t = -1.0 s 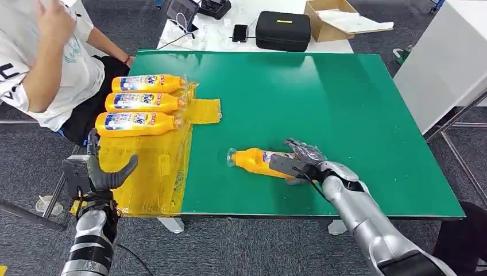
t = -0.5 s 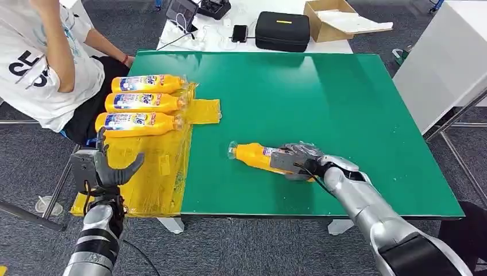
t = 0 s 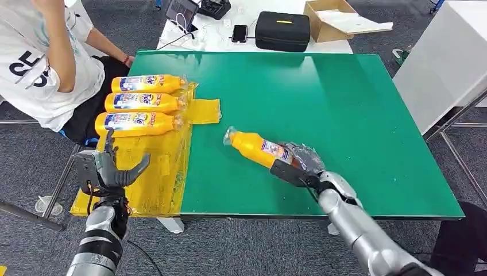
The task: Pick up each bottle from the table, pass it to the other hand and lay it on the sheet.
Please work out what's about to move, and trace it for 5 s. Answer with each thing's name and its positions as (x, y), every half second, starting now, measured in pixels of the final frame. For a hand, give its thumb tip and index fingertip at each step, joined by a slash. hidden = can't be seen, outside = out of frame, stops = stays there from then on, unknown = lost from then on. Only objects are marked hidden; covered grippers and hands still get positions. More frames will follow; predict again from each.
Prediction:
orange detergent bottle: (269, 153) (243, 157) (218, 161) (196, 166) (189, 171) (186, 173) (184, 167) (151, 142) (119, 131) (123, 153) (127, 164)
left robot hand: (148, 156)/(112, 130) (168, 164)/(145, 131) (189, 173)/(178, 133) (205, 180)/(204, 134) (204, 180)/(203, 138) (200, 178)/(201, 151) (199, 170)/(193, 148) (170, 147)/(153, 125) (140, 139)/(122, 114) (142, 160)/(137, 136) (145, 171)/(143, 149)
right robot hand: (280, 172)/(279, 144) (254, 180)/(258, 149) (228, 188)/(237, 154) (206, 195)/(218, 159) (199, 201)/(208, 165) (197, 202)/(204, 163) (195, 205)/(207, 159) (211, 188)/(229, 138) (242, 170)/(259, 117) (264, 168)/(276, 113) (259, 167)/(267, 114)
human hand on the left: outside outside outside (67, 11)/(73, 11) (76, 18)/(80, 18) (79, 21)/(82, 22) (80, 22)/(83, 24) (79, 26)/(83, 29) (81, 30)/(85, 33) (91, 33)/(94, 36) (96, 37)/(100, 40)
human hand on the right: (132, 65)/(139, 67) (131, 64)/(138, 67) (131, 64)/(138, 66) (131, 63)/(138, 66) (131, 63)/(138, 66) (131, 63)/(138, 66) (131, 63)/(138, 66) (143, 35)/(148, 34) (158, 7)/(161, 4) (157, 20)/(161, 18) (141, 51)/(146, 50)

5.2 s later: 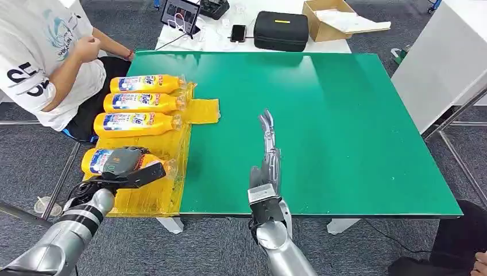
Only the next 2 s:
left robot hand: (146, 172)/(145, 149) (158, 184)/(157, 143) (157, 174)/(155, 143) (99, 132)/(68, 119) (74, 143)/(11, 124)
right robot hand: (255, 167)/(260, 116) (249, 168)/(253, 120) (247, 168)/(250, 121) (240, 184)/(258, 138) (232, 193)/(270, 148)
human hand on the right: (135, 61)/(141, 62) outside (167, 24)/(170, 17) (169, 24)/(176, 18) (170, 25)/(178, 18)

